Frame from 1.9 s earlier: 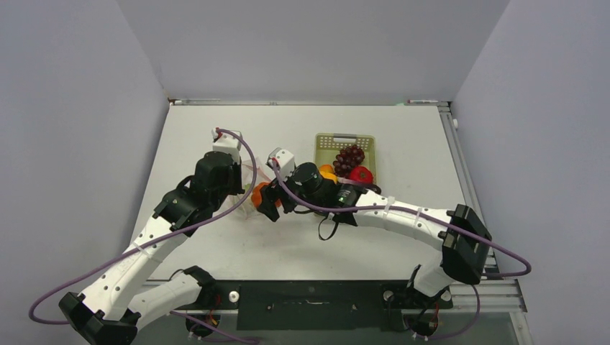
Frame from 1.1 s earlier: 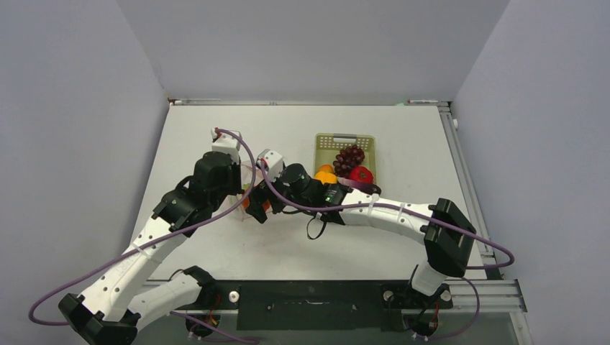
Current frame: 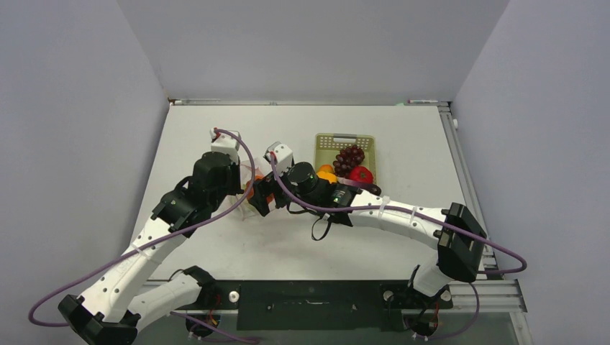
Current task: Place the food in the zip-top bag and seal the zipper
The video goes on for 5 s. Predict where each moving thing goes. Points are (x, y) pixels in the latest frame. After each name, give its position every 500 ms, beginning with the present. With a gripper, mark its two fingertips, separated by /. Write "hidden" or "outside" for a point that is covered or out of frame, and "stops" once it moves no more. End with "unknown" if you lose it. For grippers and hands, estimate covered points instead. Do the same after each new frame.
clear zip-top bag: (252, 191) (252, 191) (252, 191) (252, 191) (252, 191) (253, 191) (254, 191) (254, 190) (251, 183) (254, 175) (256, 172)
pale green cabbage: (242, 193) (242, 193) (242, 193) (242, 193) (242, 193) (242, 193) (242, 193) (243, 193) (247, 188) (258, 182) (263, 183)
robot's right gripper: (249, 201)/(271, 183) (250, 202)/(273, 186) (249, 202)/(271, 186) (258, 193)/(261, 191) (245, 200)/(270, 184) (256, 186)/(283, 171) (263, 182)/(290, 170) (269, 190)/(278, 186) (267, 181)/(269, 180) (263, 160)/(266, 158) (266, 145)/(269, 144)

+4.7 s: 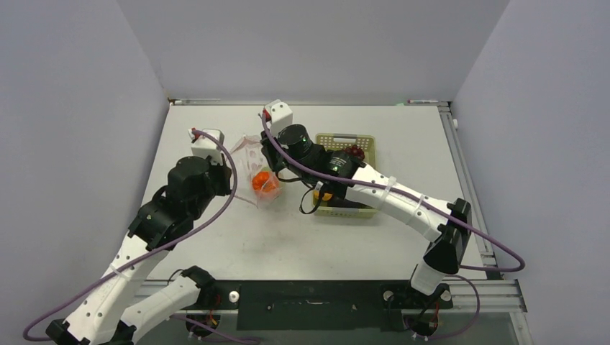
clear zip-top bag: (255, 172) (257, 172) (259, 172) (257, 172) (260, 168) (265, 163) (268, 160) (267, 160) (258, 161) (243, 171) (247, 175)
small orange pumpkin: (265, 183) (266, 184) (266, 186) (264, 185) (261, 179) (261, 172) (261, 169) (264, 167) (262, 165) (239, 177) (238, 180)
pale green cabbage: (264, 179) (262, 187) (260, 194) (251, 203) (261, 193) (278, 180) (286, 175) (284, 179) (266, 192) (244, 205) (239, 205)
robot's left gripper: (229, 169)/(230, 169) (235, 168)/(236, 168) (245, 175)/(246, 175) (237, 151)/(238, 151) (241, 156)/(243, 156) (241, 154)/(242, 154) (244, 164)/(245, 163) (244, 145)/(245, 145) (241, 144)/(242, 144) (228, 143)/(230, 142) (234, 144)/(235, 144)
robot's right gripper: (262, 151)/(265, 150) (275, 152)/(277, 151) (285, 159)/(288, 158) (273, 146)/(276, 145) (272, 147)/(275, 146) (266, 120)/(269, 119) (275, 141)/(277, 140) (272, 140)/(274, 139) (262, 141)/(264, 140) (262, 149)/(265, 148) (270, 159)/(273, 158)

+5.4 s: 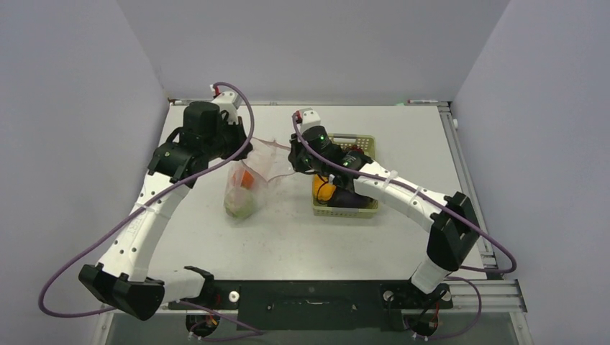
clear zip-top bag: (255, 175) (260, 179) (263, 183) stops
small orange pumpkin: (243, 179) (245, 184) (246, 189) stops
robot's left gripper: (250, 146)/(252, 146) (258, 165)/(259, 165) stops
robot's right gripper: (289, 159)/(291, 158) (295, 167)/(301, 165) (289, 164)/(310, 157) (312, 145)/(341, 139) (330, 156)/(358, 155) (335, 174)/(340, 173) (315, 176)/(341, 175) (313, 178)/(339, 179) (311, 184)/(338, 185) (318, 184)/(336, 185) (319, 173)/(339, 172)

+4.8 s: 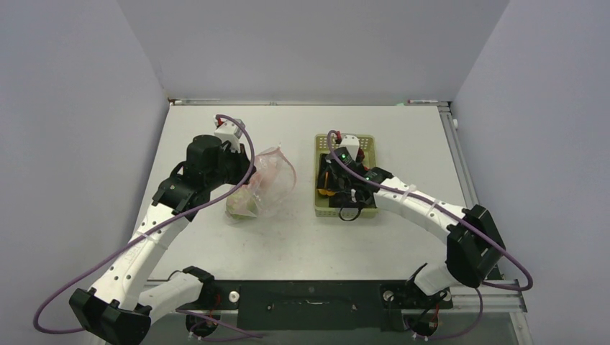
yellow bell pepper: (328, 183) (305, 175) (282, 167) (271, 172) (268, 190) (265, 195) stops
robot's right gripper: (320, 180)/(339, 180) (311, 167)/(331, 165) (277, 173)/(297, 162) (266, 178)/(285, 166) (259, 187)/(285, 171) (258, 189)/(285, 172) (270, 173)/(300, 158) (313, 154)/(343, 146) (340, 165)/(370, 159) (343, 181)/(368, 173) (345, 189)/(364, 181)

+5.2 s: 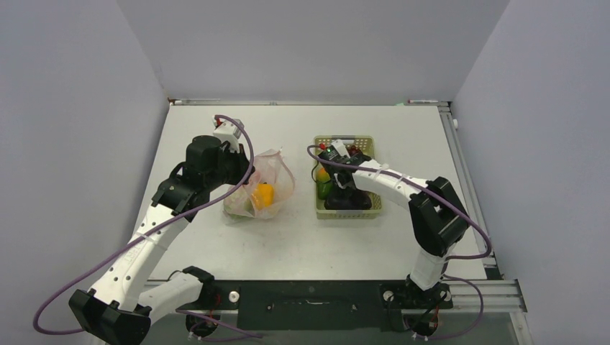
slender light purple eggplant: (352, 189) (345, 183) (332, 172) (292, 169) (281, 169) (271, 171) (269, 175) (267, 176) (267, 180) (267, 186) (267, 187)
robot's right gripper: (348, 189)/(359, 184) (342, 179)/(352, 174) (319, 162)/(331, 158) (277, 163)/(289, 159) (264, 159)/(276, 157) (264, 160)/(276, 161) (262, 166)/(274, 168) (253, 170)/(274, 172) (253, 171)/(279, 173) (258, 169)/(286, 168) (285, 156)/(308, 154)

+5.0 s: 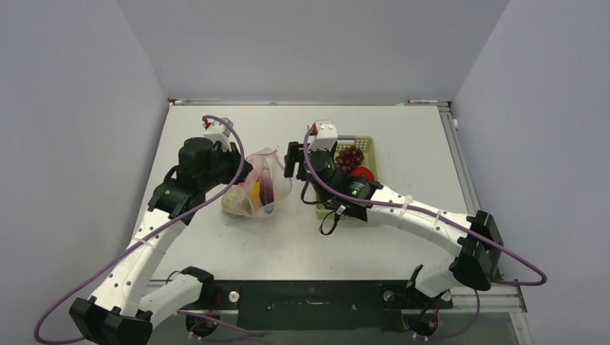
orange and green mango: (325, 182) (325, 182) (325, 182) (325, 182) (325, 182) (325, 182) (326, 180) (325, 170) (309, 162) (289, 159) (269, 164)
robot's right gripper: (287, 157)/(310, 155) (322, 152)/(350, 150) (337, 160)/(366, 157) (329, 174)/(355, 173) (322, 175)/(344, 177) (318, 177)/(339, 181) (320, 177)/(334, 180) (323, 165)/(338, 168) (306, 159)/(323, 158) (280, 167)/(297, 161) (261, 172)/(278, 165)

